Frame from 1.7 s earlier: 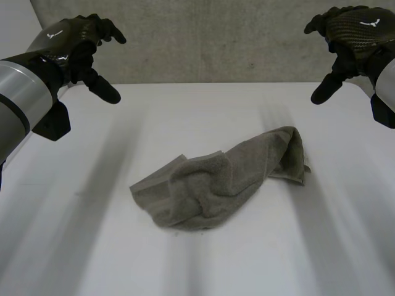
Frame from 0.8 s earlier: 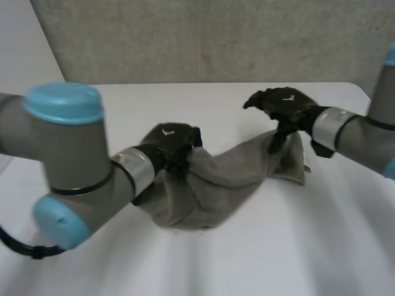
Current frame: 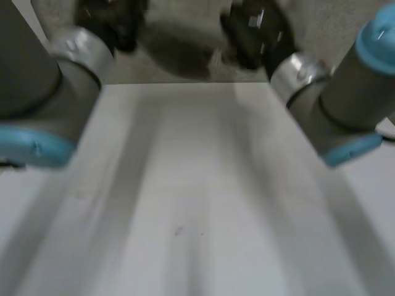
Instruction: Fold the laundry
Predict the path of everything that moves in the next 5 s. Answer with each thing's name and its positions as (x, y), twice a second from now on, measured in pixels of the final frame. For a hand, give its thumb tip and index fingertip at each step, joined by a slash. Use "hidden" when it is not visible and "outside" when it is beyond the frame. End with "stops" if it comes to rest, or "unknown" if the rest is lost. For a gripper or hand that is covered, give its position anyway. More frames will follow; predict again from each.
gray towel: (194, 43) (200, 98) (205, 152) (207, 172) (208, 169) (204, 118) (191, 91) (191, 162) (188, 141) (186, 121) (190, 95)
left robot hand: (131, 48)/(141, 26) (140, 127)/(154, 98) (148, 205)/(167, 170) (159, 226)/(175, 198) (162, 202)/(173, 186) (129, 124)/(140, 107) (116, 111)/(126, 93) (112, 184)/(125, 166) (84, 140)/(98, 119) (55, 96)/(71, 72) (38, 69)/(54, 43)
right robot hand: (238, 64)/(223, 43) (253, 111)/(241, 91) (269, 159)/(259, 140) (277, 173)/(267, 156) (279, 165)/(267, 149) (267, 119)/(254, 100) (255, 117)/(237, 86) (269, 185)/(246, 147) (293, 145)/(271, 112) (317, 104)/(295, 77) (331, 80)/(310, 57)

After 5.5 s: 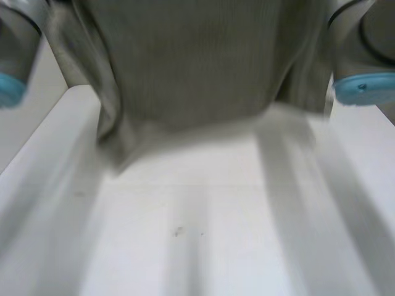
gray towel: (201, 62) (188, 138) (196, 154) (198, 157) (203, 158) (209, 159) (214, 162) (217, 166) (230, 169) (233, 175) (206, 176)
left robot hand: outside (113, 170)/(120, 154) (111, 194)/(124, 176) (112, 195)/(125, 178) (120, 174)/(132, 158) (129, 148)/(140, 133) (132, 132)/(147, 108) (123, 148)/(147, 104) (118, 175)/(142, 121) (115, 172)/(138, 117) (132, 180)/(153, 125)
right robot hand: outside (276, 154)/(265, 136) (295, 171)/(284, 150) (299, 174)/(290, 155) (300, 162)/(292, 146) (301, 147)/(293, 134) (309, 134)/(301, 108) (324, 156)/(315, 115) (343, 175)/(335, 149) (277, 163)/(267, 145) (193, 201)/(180, 175)

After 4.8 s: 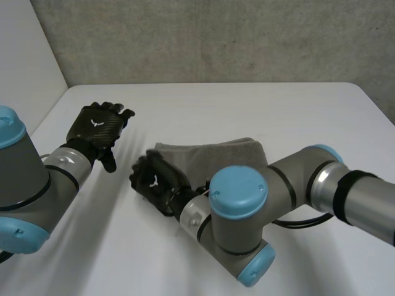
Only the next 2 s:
gray towel: (206, 176) (206, 176) (191, 182) (185, 184) (185, 184)
left robot hand: (111, 170)/(133, 114) (163, 195)/(183, 142) (117, 179)/(130, 119) (122, 183)/(130, 126) (160, 201)/(164, 154)
right robot hand: (145, 194)/(133, 182) (265, 212)/(249, 165) (179, 205)/(164, 182) (170, 201)/(155, 176) (213, 199)/(196, 156)

